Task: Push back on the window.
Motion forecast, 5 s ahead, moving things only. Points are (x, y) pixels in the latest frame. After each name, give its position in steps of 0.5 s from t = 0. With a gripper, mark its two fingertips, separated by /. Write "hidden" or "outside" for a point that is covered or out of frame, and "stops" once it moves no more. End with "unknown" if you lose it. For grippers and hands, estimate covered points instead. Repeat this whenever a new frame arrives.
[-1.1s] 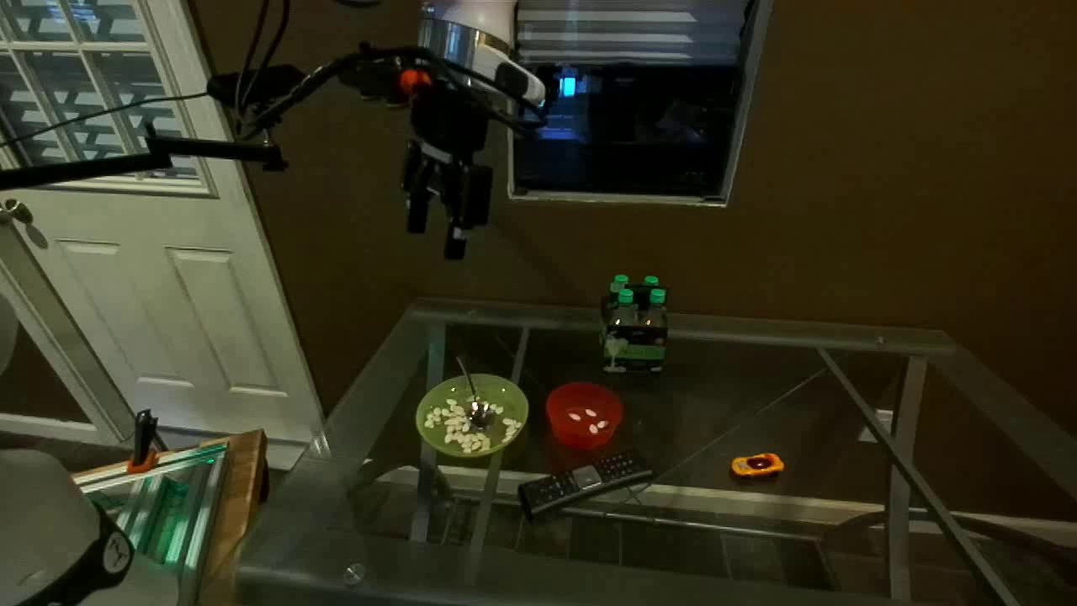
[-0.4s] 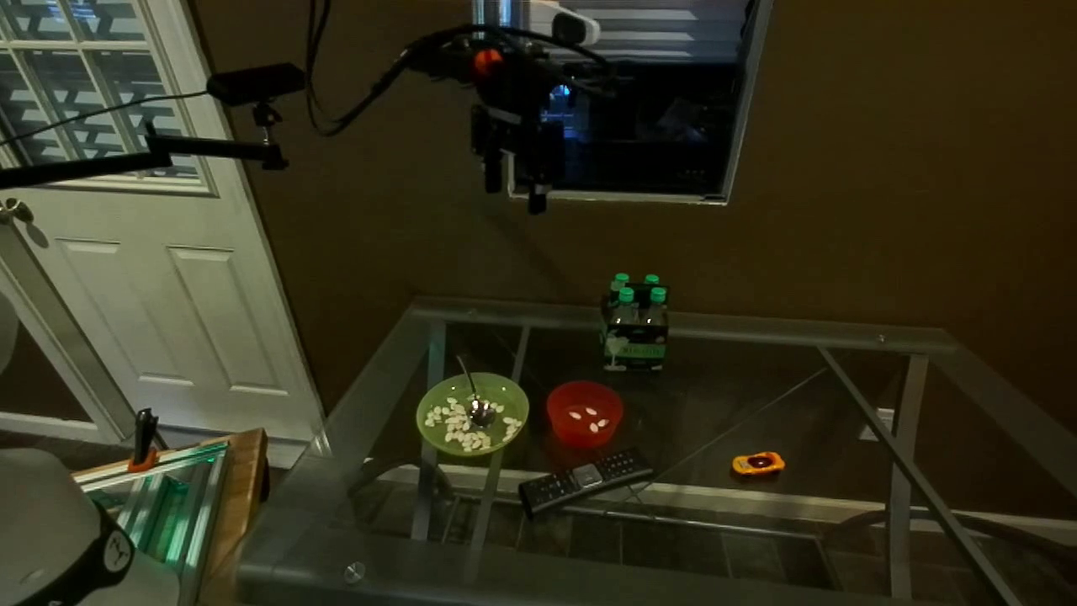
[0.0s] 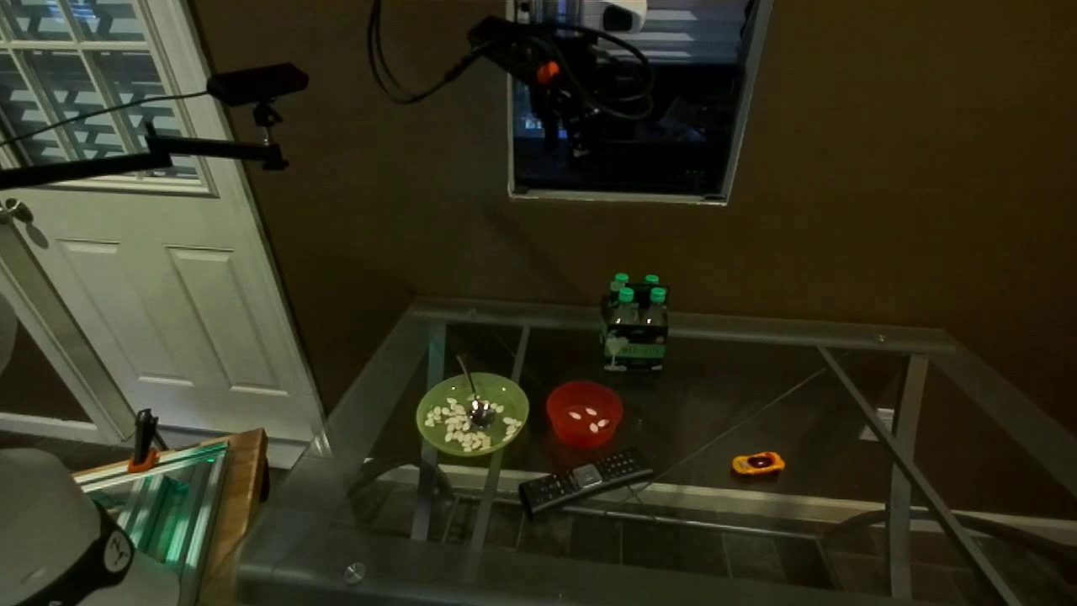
gripper: (577, 171)/(553, 153) (552, 126)/(549, 122) (546, 114)/(546, 114) (543, 74)/(543, 73) (538, 55)/(538, 55) (523, 53)/(523, 53) (523, 59)/(523, 58) (524, 59)/(523, 59) (523, 59)/(523, 59) (502, 45)/(502, 44) (472, 70)/(472, 70)

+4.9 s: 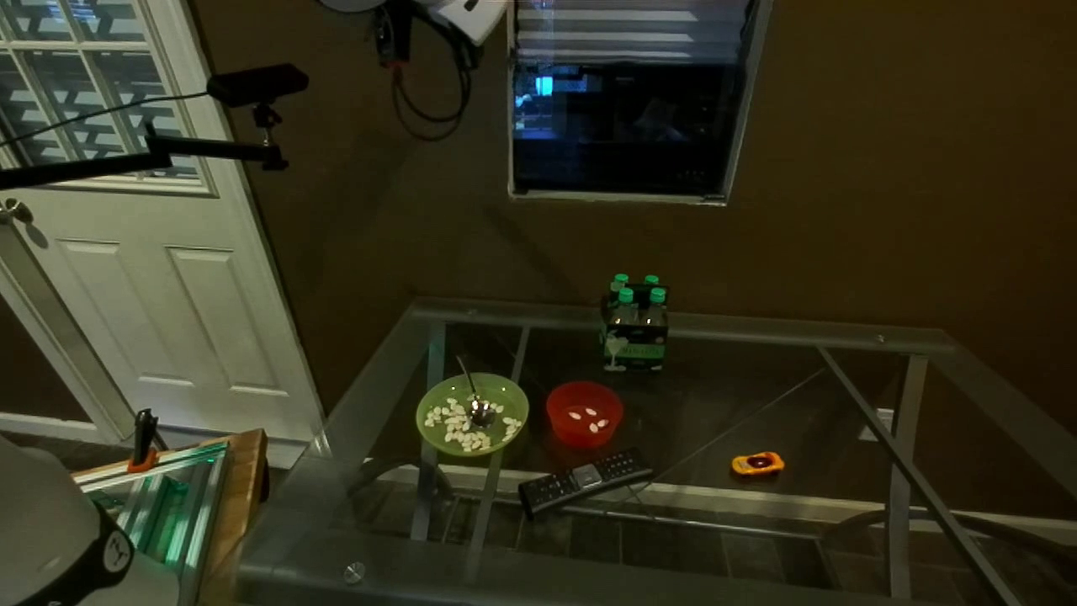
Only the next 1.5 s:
gripper: (479, 53)/(479, 53) (467, 128)/(469, 116) (408, 155)/(428, 127) (370, 141)/(407, 118)

